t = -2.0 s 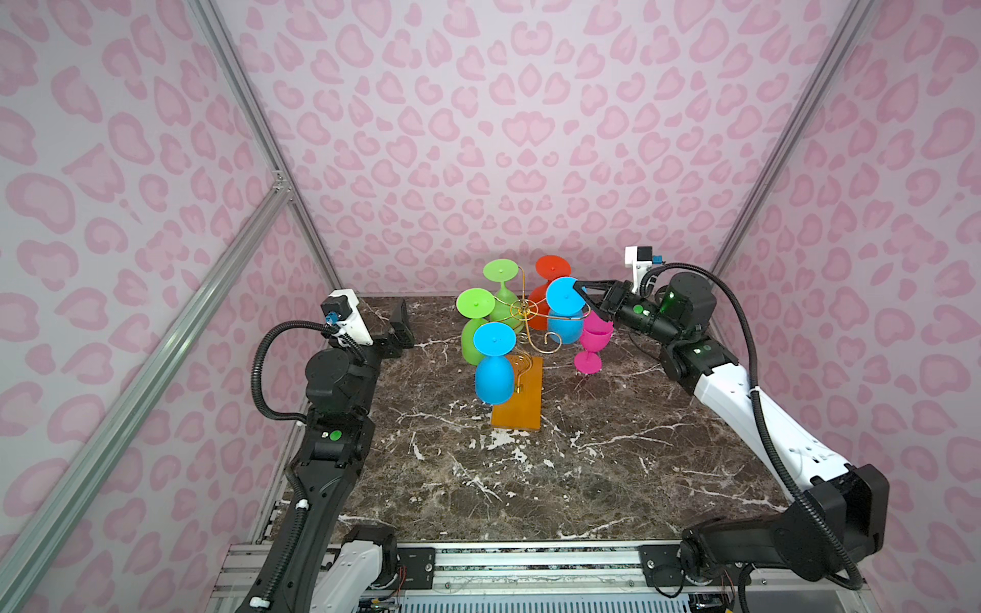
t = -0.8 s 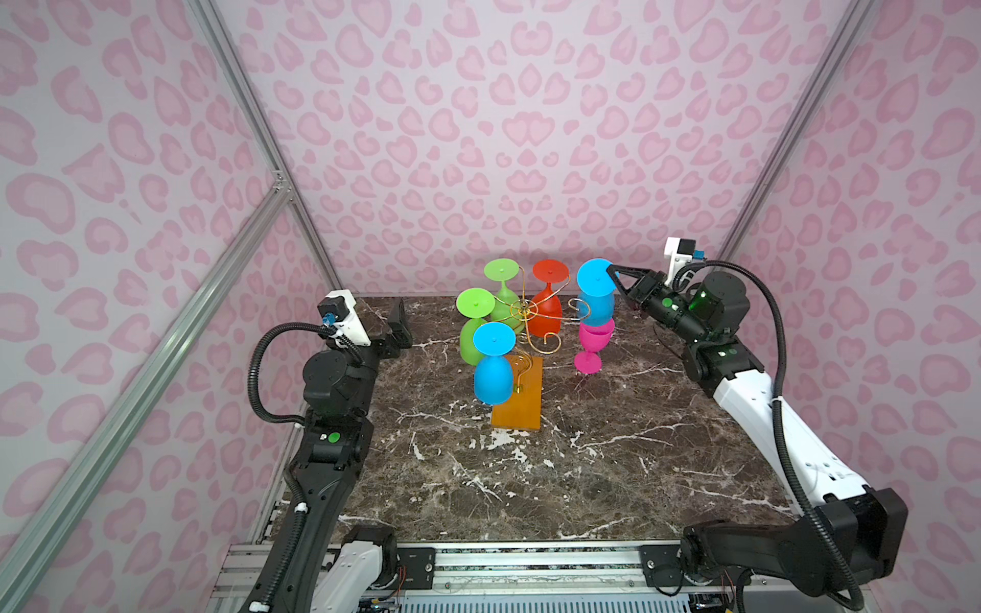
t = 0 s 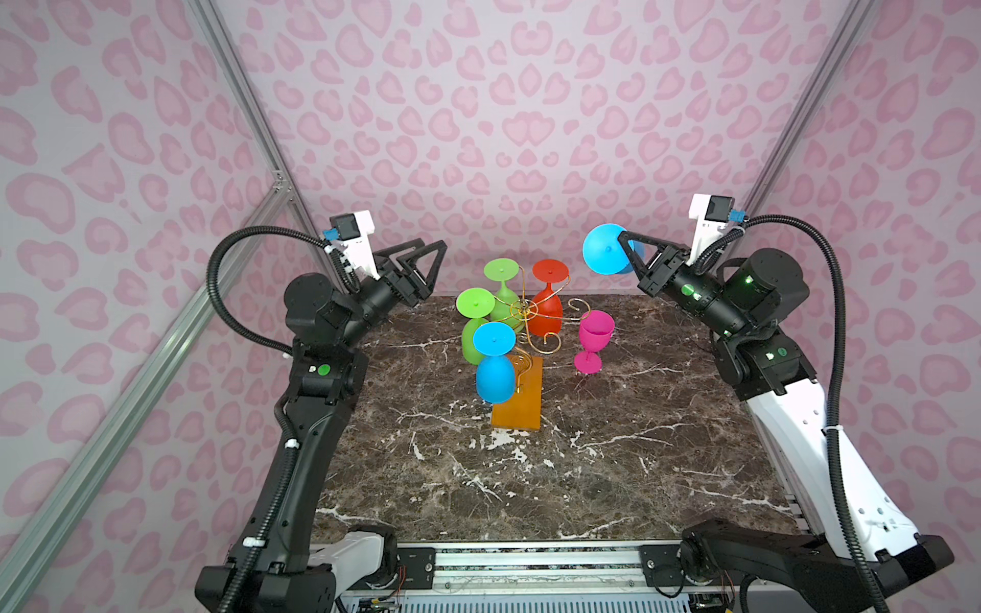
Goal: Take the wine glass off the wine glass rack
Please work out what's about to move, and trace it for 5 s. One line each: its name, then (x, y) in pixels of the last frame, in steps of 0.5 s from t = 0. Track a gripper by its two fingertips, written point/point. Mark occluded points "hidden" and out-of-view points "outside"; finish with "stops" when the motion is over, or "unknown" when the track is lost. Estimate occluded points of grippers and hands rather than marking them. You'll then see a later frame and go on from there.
blue wine glass: (609, 248) (575, 244) (550, 248) (543, 246) (529, 233) (520, 221) (520, 224) (518, 226) (520, 226) (523, 224) (532, 222)
robot's left gripper: (425, 242)/(446, 245) (513, 242)/(521, 247) (528, 246)/(535, 252) (536, 248)/(537, 250) (522, 233)/(523, 233) (512, 218)/(512, 218) (510, 217)/(510, 217) (507, 217)/(508, 216) stops
robot's right gripper: (620, 235)/(621, 235) (583, 231)/(584, 231) (556, 237)/(556, 236) (552, 235)/(553, 235) (564, 243)/(578, 231) (545, 287)/(582, 258) (514, 268)/(556, 236) (505, 252)/(551, 223) (500, 239)/(546, 212) (500, 239)/(538, 216) (508, 238)/(544, 218)

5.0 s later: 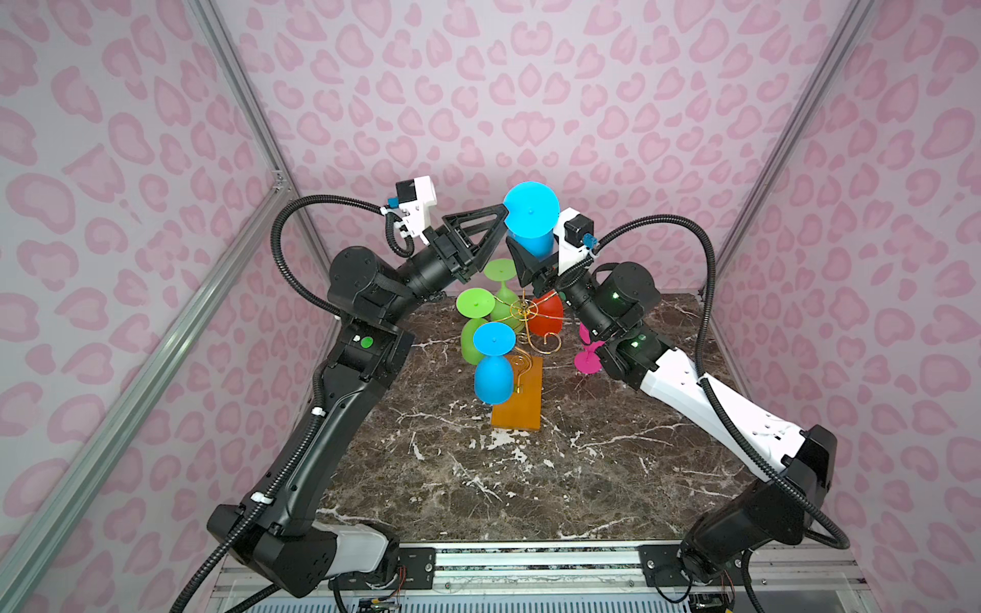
blue wine glass: (532, 222) (583, 213) (573, 264) (555, 287) (542, 294) (548, 292) (548, 279) (547, 271) (550, 272) (551, 274) (593, 267)
robot's left gripper: (506, 221)/(505, 209) (487, 225)/(503, 229) (504, 229)/(529, 260) (508, 237)/(528, 267) (517, 250)/(527, 265) (516, 256)/(518, 259) (500, 243)/(502, 245) (490, 241)/(492, 242) (492, 243)/(494, 245) (496, 245)/(498, 247) (479, 234)/(502, 249)
robot's right gripper: (508, 238)/(543, 218) (556, 236)/(591, 220) (556, 284)/(587, 266) (540, 306)/(568, 287) (529, 313)/(556, 294) (529, 313)/(558, 293) (566, 324)/(603, 293) (609, 304)/(633, 290) (586, 291)/(605, 279) (582, 276)/(585, 274) (587, 274)/(588, 273)

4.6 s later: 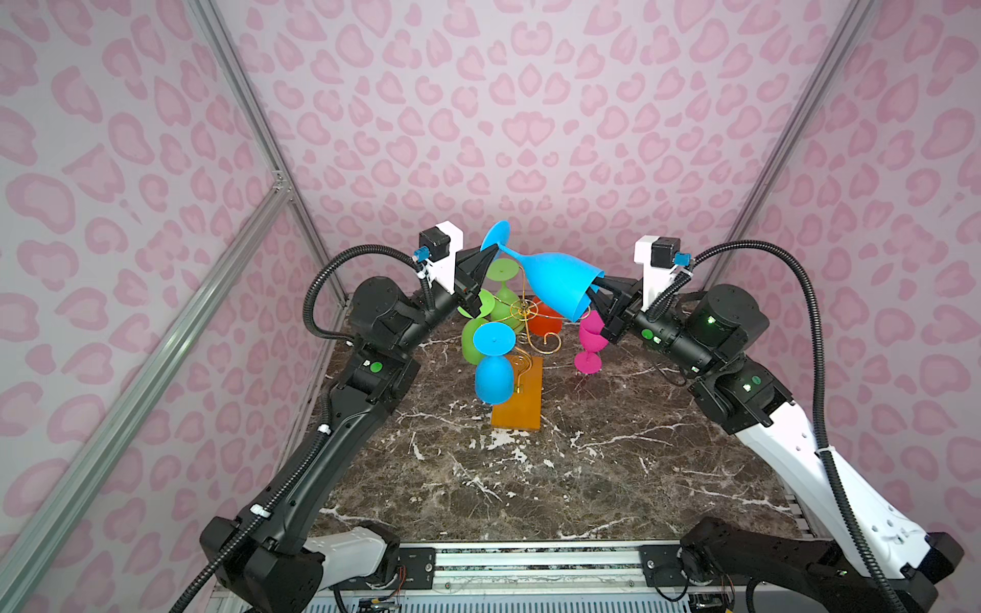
blue wine glass: (552, 274) (604, 265) (652, 265) (677, 322) (653, 329) (639, 327) (633, 330) stops
robot's left gripper: (495, 245)/(497, 246) (469, 233)/(499, 249) (379, 259)/(422, 258) (368, 301)/(414, 297) (363, 307)/(409, 304) stops
robot's right gripper: (581, 277)/(582, 276) (598, 271)/(600, 270) (683, 277)/(685, 277) (699, 329)/(701, 330) (674, 332)/(675, 332) (658, 328)/(660, 328) (649, 332)/(651, 332) (646, 331)/(650, 331) (647, 319)/(649, 320) (648, 318)/(650, 318) (651, 325)/(653, 325)

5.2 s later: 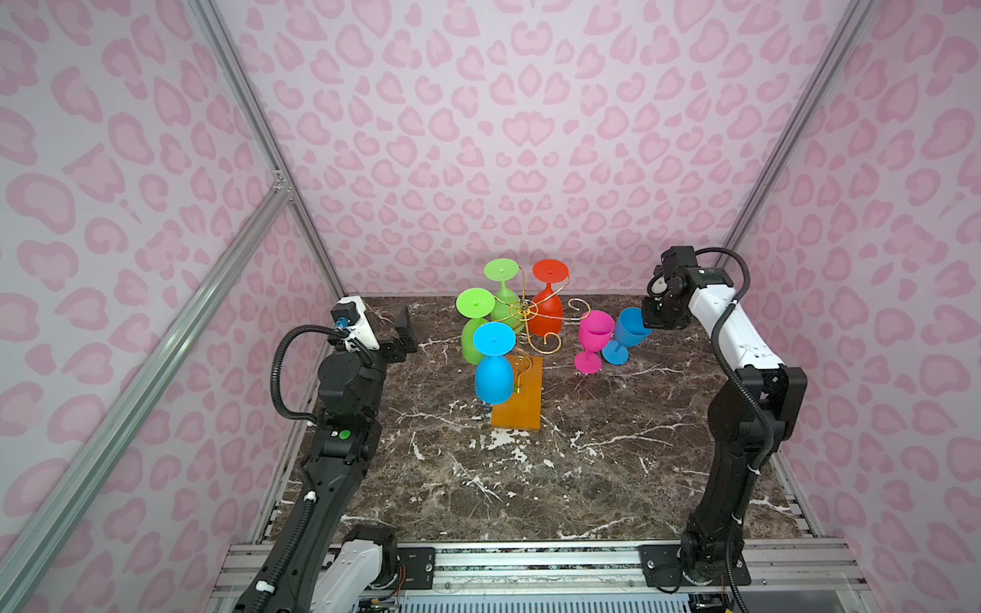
robot's left gripper: (359, 311)/(405, 306) (358, 311)/(404, 306) (345, 317)/(390, 306) (389, 319)/(419, 314) (447, 357)/(457, 353) (469, 363)/(480, 356) (474, 351)/(485, 342) (480, 343)/(488, 336) (479, 339)/(483, 336) stops
robot's right gripper: (650, 324)/(653, 325) (648, 309)/(656, 310) (640, 303)/(659, 306) (629, 310)/(666, 309) (629, 313)/(666, 311) (631, 317)/(667, 316) stops

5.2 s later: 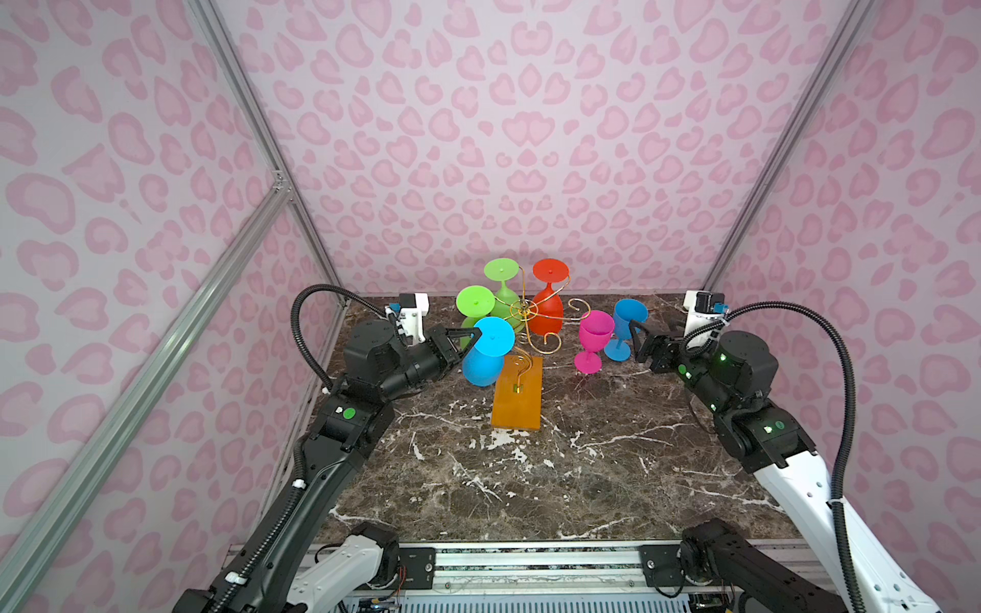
blue wine glass: (487, 354) (483, 350) (480, 347) (483, 345) (488, 343) (493, 342) (497, 342) (502, 343) (505, 344) (506, 352) (503, 360)
robot's left gripper: (479, 332)/(480, 331) (472, 329)/(473, 328) (471, 327)/(472, 325) (472, 322)/(473, 321) (475, 321)/(476, 319) (484, 318)/(484, 317) (488, 320)/(488, 319) (493, 318)/(494, 317) (498, 322)/(499, 321) (499, 330)/(500, 329) (497, 337)/(497, 336)

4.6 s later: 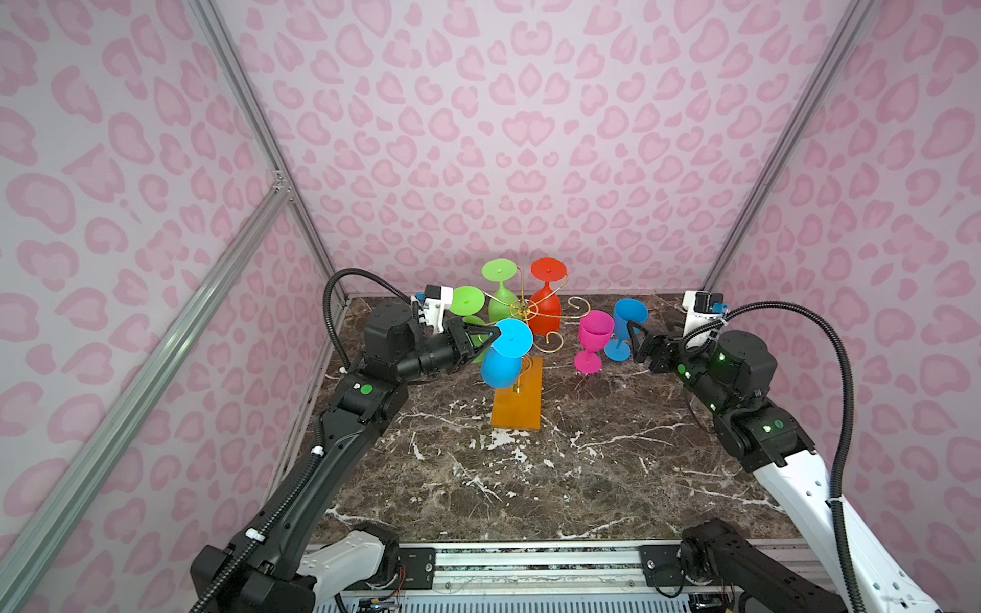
blue wine glass: (506, 354) (502, 362) (485, 366) (447, 366) (430, 319) (417, 260) (458, 239) (497, 245) (520, 248) stops
robot's left gripper: (498, 332)/(499, 331) (495, 338)/(496, 337) (485, 351)/(485, 350) (441, 351)/(442, 350) (390, 299)/(391, 298) (378, 237)/(378, 236) (430, 222)/(430, 221) (476, 226)/(476, 225) (489, 225)/(489, 224) stops
robot's right gripper: (629, 323)/(665, 322) (629, 323)/(665, 322) (628, 322)/(665, 322) (628, 322)/(664, 321) (632, 318)/(669, 317) (628, 310)/(665, 306) (566, 309)/(601, 277) (536, 304)/(574, 261) (519, 283)/(557, 241) (509, 273)/(547, 232) (507, 271)/(541, 235)

